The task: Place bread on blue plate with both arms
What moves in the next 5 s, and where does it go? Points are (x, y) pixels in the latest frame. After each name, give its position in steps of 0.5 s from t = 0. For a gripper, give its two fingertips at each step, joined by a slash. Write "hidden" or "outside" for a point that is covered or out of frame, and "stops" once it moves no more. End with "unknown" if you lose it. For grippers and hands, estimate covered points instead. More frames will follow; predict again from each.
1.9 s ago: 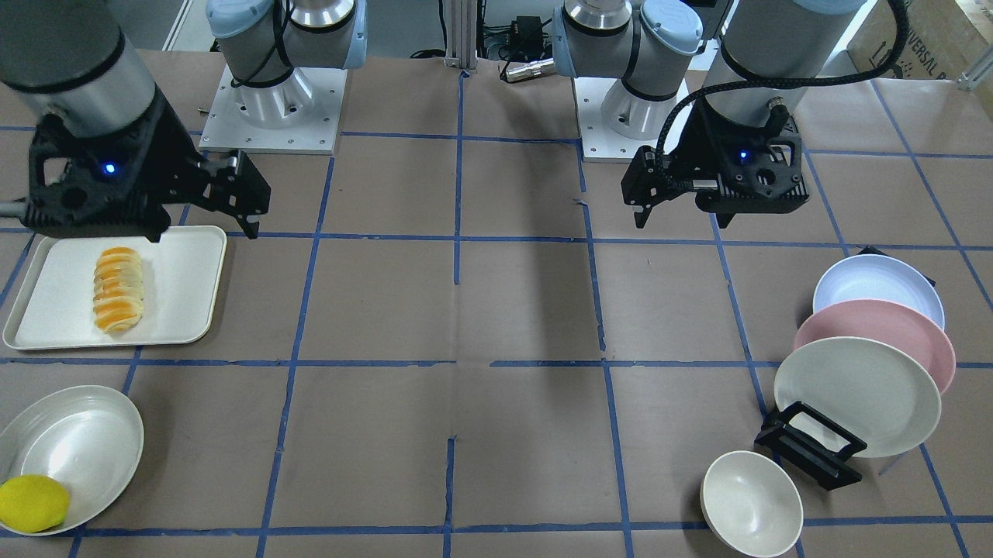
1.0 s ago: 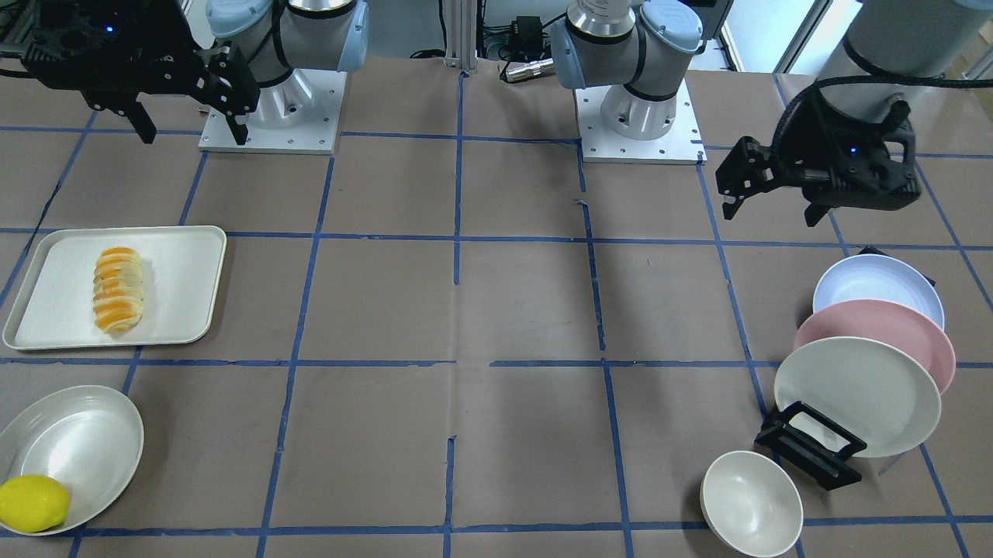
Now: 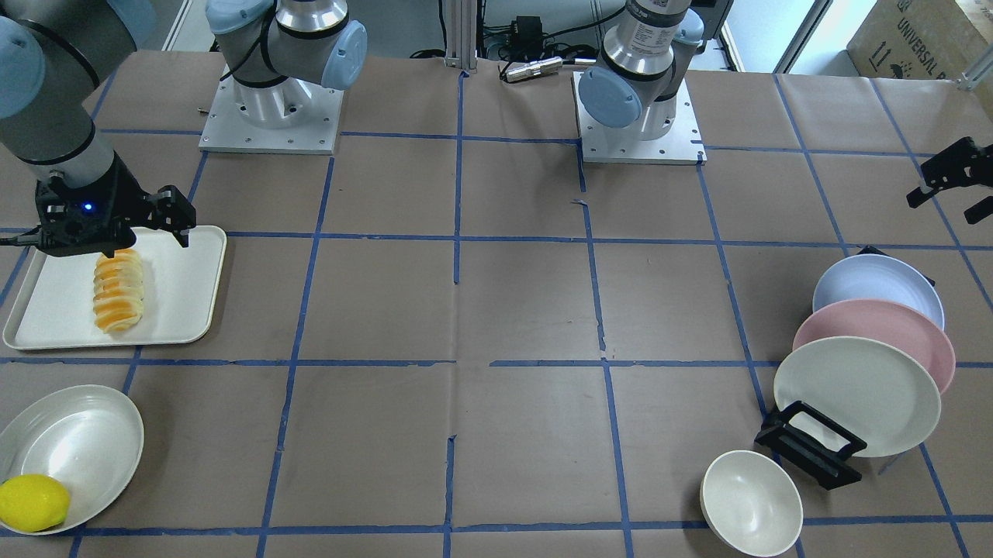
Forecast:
striped bread roll: (118, 288) (118, 288) (118, 288) (118, 288) (118, 288) (117, 287) (116, 285) (103, 268) (135, 228) (171, 212) (206, 203)
blue plate: (878, 302) (878, 302) (878, 302) (878, 302) (881, 302) (887, 301) (893, 301) (910, 274) (917, 218) (835, 219) (726, 237)
robot's left gripper: (965, 221)/(912, 206) outside/(952, 256) (978, 305)/(937, 288) (947, 328)/(909, 309) (941, 335)/(906, 318) (930, 333)/(914, 326) (949, 329)/(946, 328) (968, 299)/(965, 297) (987, 238)/(984, 236) (968, 200)/(964, 198) (847, 238)/(843, 236)
robot's right gripper: (185, 245)/(116, 254) (185, 260)/(123, 272) (175, 266)/(112, 279) (148, 270)/(86, 286) (141, 289)/(81, 306) (146, 293)/(101, 307) (124, 296)/(110, 300) (102, 282)/(93, 284) (138, 247)/(129, 248) (196, 208)/(187, 208) (232, 201)/(222, 201)

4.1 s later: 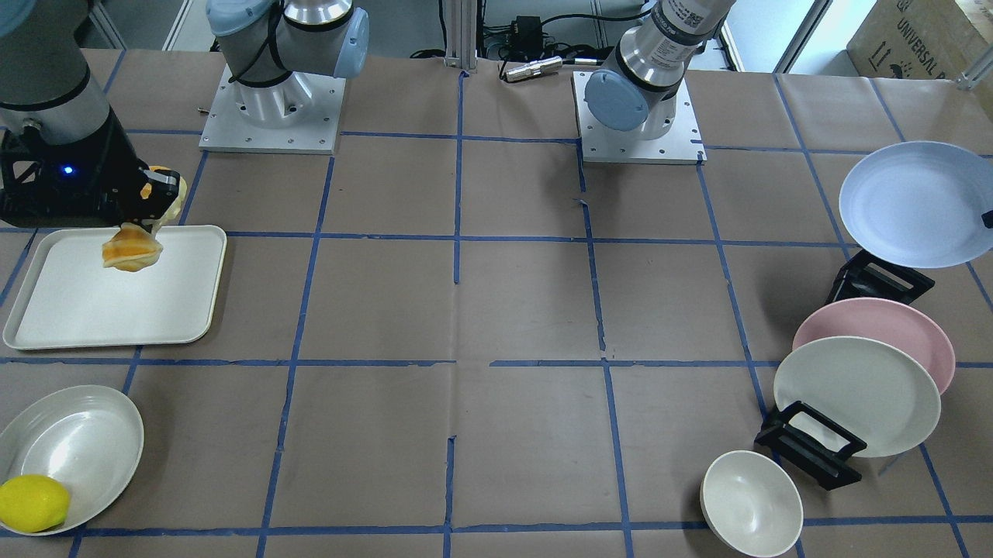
striped bread roll: (144, 219) (179, 210) (214, 200) (247, 201) (273, 231) (307, 260) (341, 290) (381, 315) (428, 333) (455, 344) (463, 346)
blue plate: (919, 205) (809, 223) (700, 242) (594, 268) (496, 315) (472, 336) (458, 353) (450, 363) stops
robot's left gripper: (988, 224)/(985, 222) (952, 206)/(948, 204) (808, 249)/(804, 247) (646, 304)/(642, 301) (542, 350)/(539, 348) (511, 378)/(507, 375) (534, 399)/(496, 379) (627, 350)/(564, 326) (688, 252)/(615, 237) (703, 219)/(627, 209) (704, 222)/(628, 213)
robot's right gripper: (149, 234)/(139, 234) (209, 205)/(200, 205) (235, 201)/(226, 201) (248, 210)/(239, 210) (273, 242)/(264, 242) (314, 298)/(306, 298) (328, 315)/(320, 316) (396, 327)/(389, 328) (442, 340)/(436, 340) (457, 338)/(450, 339) (466, 345)/(442, 347)

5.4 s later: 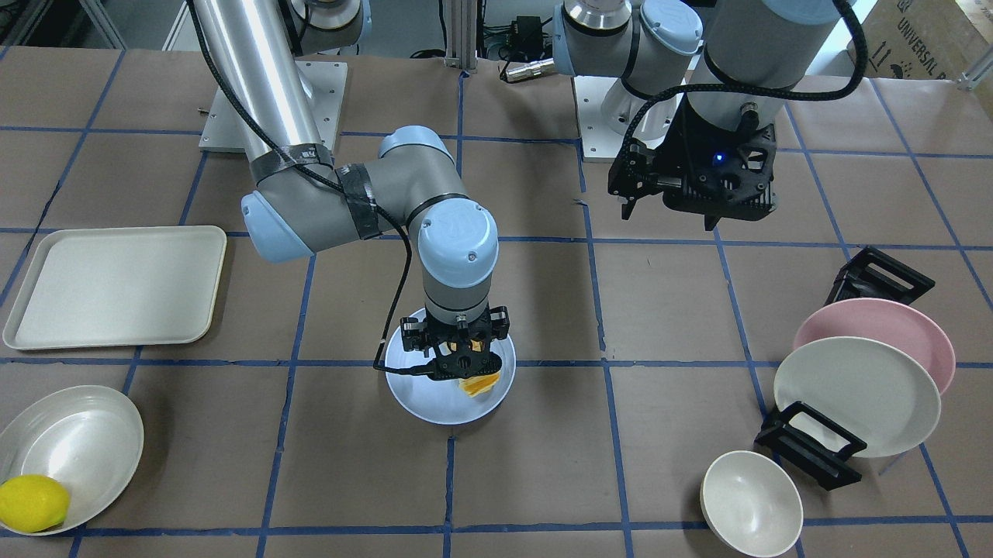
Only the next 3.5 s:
robot's right gripper: (479, 344)/(428, 350) (458, 347)/(396, 351) (375, 326)/(305, 321) (273, 313)/(190, 303) (254, 241)/(167, 233) (262, 217)/(176, 211) stops

